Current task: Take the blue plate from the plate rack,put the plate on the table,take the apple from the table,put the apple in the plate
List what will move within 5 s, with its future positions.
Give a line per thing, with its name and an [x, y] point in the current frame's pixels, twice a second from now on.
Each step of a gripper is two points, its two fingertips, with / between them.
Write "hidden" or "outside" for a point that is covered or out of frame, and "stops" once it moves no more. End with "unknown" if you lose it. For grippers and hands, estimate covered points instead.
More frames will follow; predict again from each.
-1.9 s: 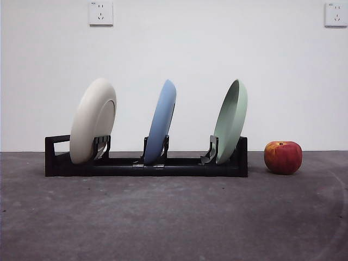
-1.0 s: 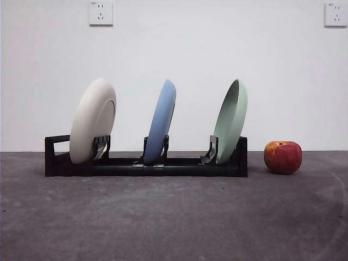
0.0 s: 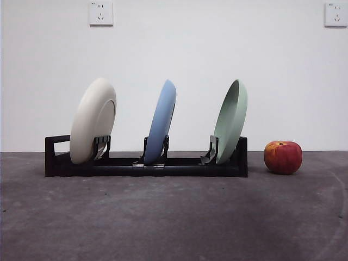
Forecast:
blue plate: [160, 122] [160, 122] [160, 122] [160, 122] [160, 122] [160, 122] [160, 121] [163, 112] [169, 56] [185, 20] [150, 65]
left gripper: outside outside [93, 22]/[95, 21] [140, 31]/[141, 29] [161, 71]/[173, 62] [159, 89]/[180, 77] [167, 89]/[177, 89] [171, 77]/[180, 79] outside outside [164, 63]/[175, 71]
right gripper: outside outside [320, 42]/[323, 45] [318, 55]/[321, 57] [325, 64]/[328, 66] [330, 67]/[333, 70] [335, 71]/[339, 73] [341, 73]/[344, 75] [344, 74]/[347, 77] outside outside

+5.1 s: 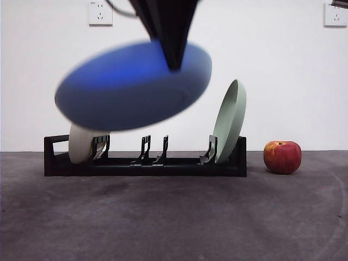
blue plate: [133, 86] [136, 148] [139, 183] [140, 204] [140, 211] stops
red apple: [283, 158] [283, 158] [283, 158] [283, 158] [283, 158] [283, 158] [283, 158] [289, 142] [301, 115] [287, 22] [187, 78]
left gripper: [164, 63]/[175, 71] [172, 127]/[183, 138] [174, 178]/[184, 192] [174, 196]/[195, 214] outside outside outside outside outside outside outside
right gripper: outside outside outside outside [308, 92]/[344, 102] [287, 114]/[326, 122] [265, 150]/[307, 154] [269, 147]/[309, 149] [282, 119]/[320, 120] [263, 10]/[310, 38] [158, 76]/[215, 95]

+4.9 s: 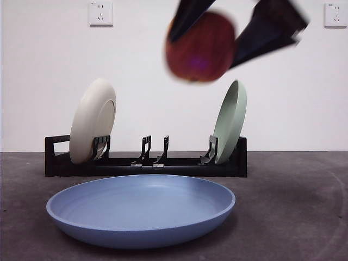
red apple: [200, 47] [156, 155] [154, 182] stops
right gripper: [170, 41]/[227, 69] [127, 160]/[184, 160] [124, 191]/[184, 189] [133, 152]/[193, 153] [173, 6]/[211, 23] outside outside outside outside outside outside

